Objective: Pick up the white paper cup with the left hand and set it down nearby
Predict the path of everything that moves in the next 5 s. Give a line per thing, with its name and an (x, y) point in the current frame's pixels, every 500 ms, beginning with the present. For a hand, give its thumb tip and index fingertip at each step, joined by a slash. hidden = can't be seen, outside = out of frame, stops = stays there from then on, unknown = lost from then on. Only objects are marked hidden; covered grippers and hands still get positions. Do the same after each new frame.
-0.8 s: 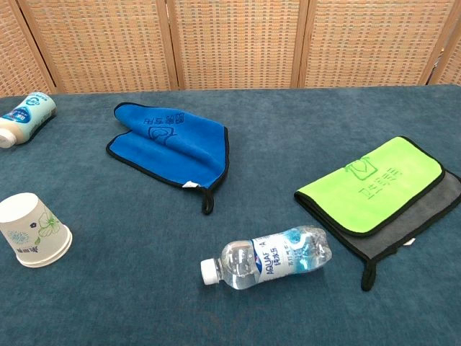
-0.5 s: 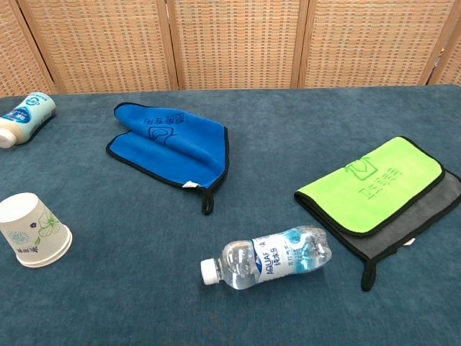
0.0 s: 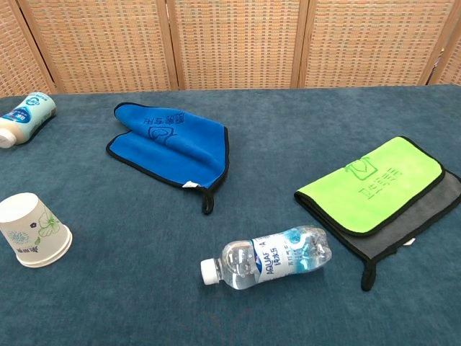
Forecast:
white paper cup with green flower: (35, 229) (35, 229) (35, 229) (35, 229) (35, 229) (35, 229) (35, 229) (35, 229) (35, 229) (33, 218) (24, 166)
white paper cup with blue flower: (37, 233) (37, 233) (37, 233) (37, 233) (37, 233) (37, 233) (37, 233) (37, 233) (37, 233) (40, 230) (42, 225)
left black robot hand: outside outside outside outside (0, 212)/(24, 166) (0, 219)/(34, 174) (0, 222)/(37, 179) (1, 224)/(36, 186) (6, 226)/(36, 191) (7, 216)/(32, 186) (2, 160)/(12, 130)

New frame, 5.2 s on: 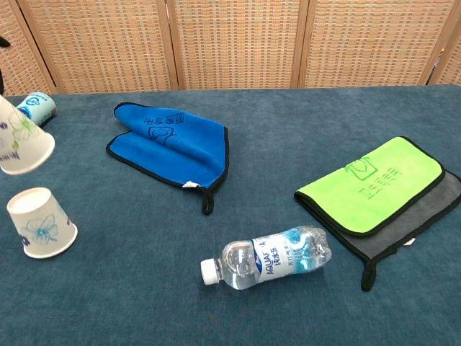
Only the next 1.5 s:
white paper cup with green flower: (19, 136) (2, 126) (1, 185) (2, 209)

